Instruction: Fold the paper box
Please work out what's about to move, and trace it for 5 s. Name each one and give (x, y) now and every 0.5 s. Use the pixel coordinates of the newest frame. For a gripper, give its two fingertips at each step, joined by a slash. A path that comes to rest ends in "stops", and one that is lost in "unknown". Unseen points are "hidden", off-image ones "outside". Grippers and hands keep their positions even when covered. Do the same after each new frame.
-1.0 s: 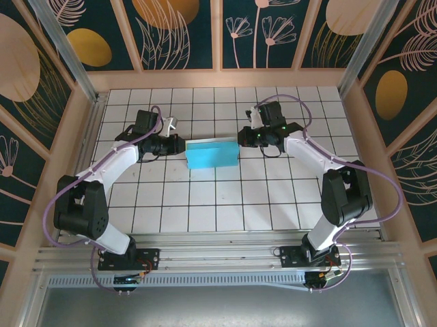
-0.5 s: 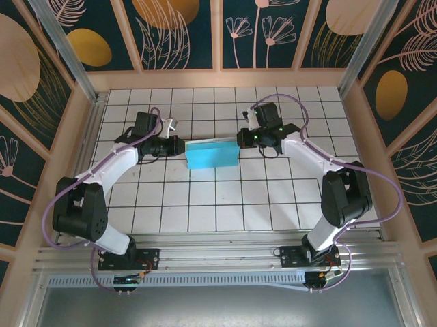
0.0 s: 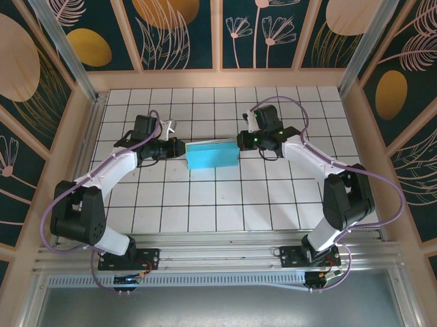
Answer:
robot's left gripper: (184, 150)/(186, 149) (181, 150)/(187, 149) (176, 141)/(183, 139) (180, 146)/(186, 141) (183, 147)/(186, 144) (183, 146)/(186, 143) (183, 146)/(185, 143) (183, 146)/(185, 144) (183, 147)/(185, 144) (178, 148)/(185, 142) (181, 156)/(187, 151)
robot's right gripper: (238, 142)/(238, 142) (238, 142)/(238, 142) (238, 142)/(238, 142) (238, 142)/(238, 142) (238, 144)/(239, 144) (235, 148)/(241, 148) (239, 135)/(251, 139) (235, 137)/(243, 143) (238, 146)/(241, 149) (237, 138)/(245, 145) (234, 144)/(243, 151)

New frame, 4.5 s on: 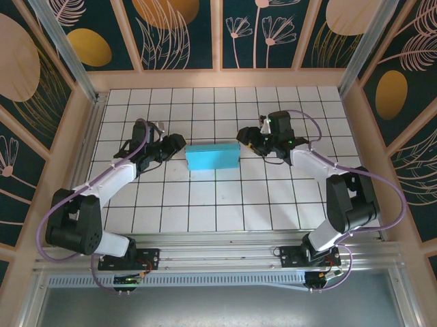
blue paper box: (212, 157) (212, 157) (211, 157) (211, 157) (213, 162) (218, 174) (216, 166) (213, 129) (211, 107) stops
robot's left gripper: (179, 148)/(185, 142) (181, 156)/(187, 151) (180, 158)/(189, 150) (182, 158)/(188, 152) (184, 165)/(189, 161) (178, 180)/(187, 173) (190, 171)/(197, 166) (190, 129)/(196, 125) (186, 108)/(193, 102) (175, 98)/(184, 91) (136, 129)/(158, 123)
robot's right gripper: (237, 138)/(245, 144) (234, 144)/(243, 151) (229, 144)/(239, 153) (231, 147)/(238, 153) (234, 158)/(240, 162) (244, 175)/(255, 182) (237, 172)/(243, 176) (232, 132)/(236, 136) (226, 103)/(233, 110) (239, 83)/(253, 92) (291, 128)/(312, 136)

